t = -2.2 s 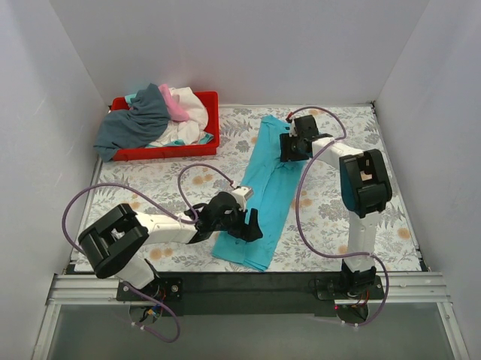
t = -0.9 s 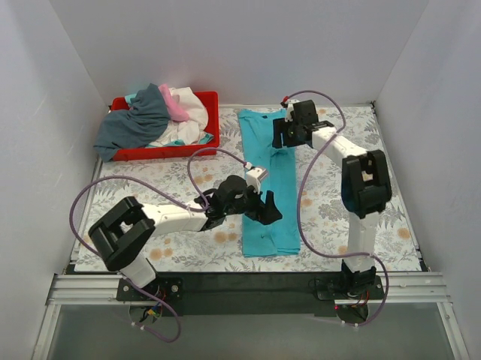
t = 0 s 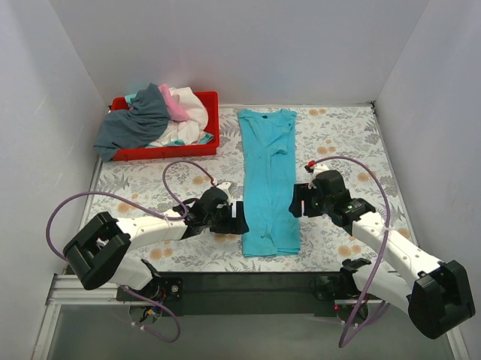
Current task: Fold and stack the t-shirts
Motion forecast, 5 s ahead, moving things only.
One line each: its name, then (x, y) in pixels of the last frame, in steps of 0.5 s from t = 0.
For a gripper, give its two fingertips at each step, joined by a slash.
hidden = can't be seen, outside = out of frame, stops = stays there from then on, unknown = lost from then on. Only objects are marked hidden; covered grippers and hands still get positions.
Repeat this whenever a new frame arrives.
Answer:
turquoise t-shirt: (270, 182) (270, 182) (270, 182) (270, 182) (270, 183) (270, 186) (270, 180) (270, 169) (270, 164) (271, 160) (271, 160)
robot's left gripper: (237, 233)/(250, 223) (238, 249)/(249, 239) (243, 256)/(253, 248) (247, 254)/(255, 248) (251, 251)/(251, 251) (251, 257)/(251, 257) (255, 238)/(255, 238) (255, 199)/(255, 199) (252, 170)/(252, 170) (252, 164)/(252, 164) (248, 161)/(255, 153)
robot's right gripper: (291, 208)/(304, 206) (291, 238)/(304, 237) (289, 245)/(301, 244) (287, 243)/(295, 242) (291, 244)/(291, 244) (288, 254)/(288, 254) (286, 234)/(286, 234) (287, 203)/(287, 203) (290, 176)/(290, 176) (290, 168)/(290, 168) (288, 160)/(298, 159)

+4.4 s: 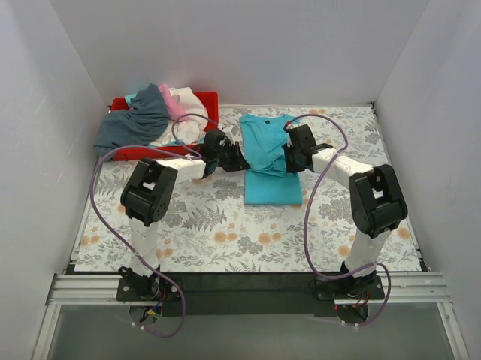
turquoise t-shirt: (271, 160) (271, 160) (271, 160) (271, 160) (270, 161) (269, 167) (268, 169) (268, 169) (268, 169) (268, 169) (269, 176)
robot's left gripper: (253, 165)/(253, 165) (250, 162)/(255, 156) (256, 163)/(263, 157) (268, 195)/(275, 190) (267, 199)/(273, 194) (265, 206)/(271, 201) (261, 207)/(269, 202) (245, 206)/(254, 200) (242, 213)/(251, 206) (244, 213)/(251, 208) (250, 215)/(250, 215)
robot's right gripper: (289, 168)/(289, 168) (288, 163)/(296, 162) (281, 155)/(292, 153) (277, 172)/(287, 170) (265, 173)/(276, 171) (268, 154)/(279, 151) (282, 175)/(294, 172) (286, 200)/(297, 198) (288, 210)/(300, 209) (287, 211)/(298, 210) (290, 214)/(290, 214)

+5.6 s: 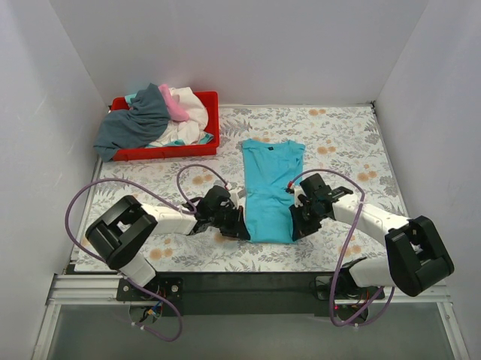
robot's left gripper: (253, 237)/(253, 237) (251, 243)/(251, 243) (253, 219)/(253, 219) (259, 200)/(259, 200) (251, 216)/(251, 216) (250, 219)/(250, 219) (251, 195)/(251, 195) (248, 186)/(248, 186) (245, 176)/(245, 176) (227, 156)/(235, 144) (241, 168)/(250, 158)
robot's right gripper: (293, 238)/(293, 238) (289, 242)/(289, 242) (293, 217)/(293, 217) (293, 193)/(293, 193) (294, 210)/(294, 210) (298, 210)/(298, 210) (298, 183)/(298, 183) (290, 166)/(290, 166) (287, 161)/(287, 161) (292, 139)/(310, 136) (298, 166)/(313, 166)

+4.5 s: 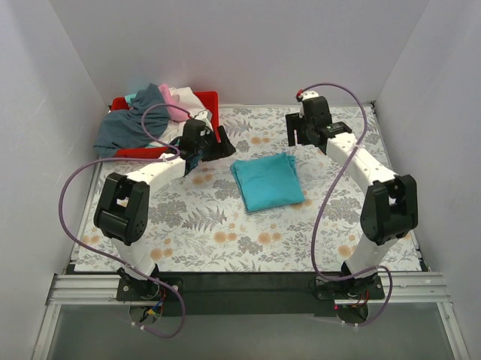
turquoise t-shirt: (268, 182) (268, 182) (268, 182) (268, 182) (266, 184) (273, 169) (299, 147) (327, 140) (346, 139) (352, 137) (352, 137)
robot's left gripper: (227, 156)/(235, 144) (241, 168)/(250, 158) (240, 182)/(249, 172) (244, 183)/(253, 173) (246, 183)/(254, 174) (243, 186)/(252, 176) (228, 193)/(237, 183) (223, 193)/(232, 183) stops
robot's right gripper: (292, 139)/(310, 136) (298, 166)/(313, 166) (291, 172)/(302, 173) (286, 177)/(297, 177) (268, 179)/(275, 178) (276, 171)/(276, 171) (309, 141)/(309, 141) (343, 137)/(344, 136) (359, 136)/(359, 136) (354, 134)/(370, 132) (353, 139)/(377, 138)

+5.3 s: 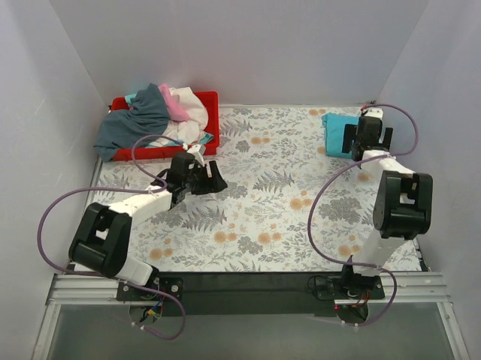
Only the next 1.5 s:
robot's left gripper: (218, 190)/(227, 179) (211, 180)/(218, 170) (204, 173)/(211, 162) (196, 169)/(203, 159)
robot's right gripper: (354, 146)/(379, 149) (308, 162)/(334, 163) (306, 174)/(331, 174) (306, 177)/(331, 176)

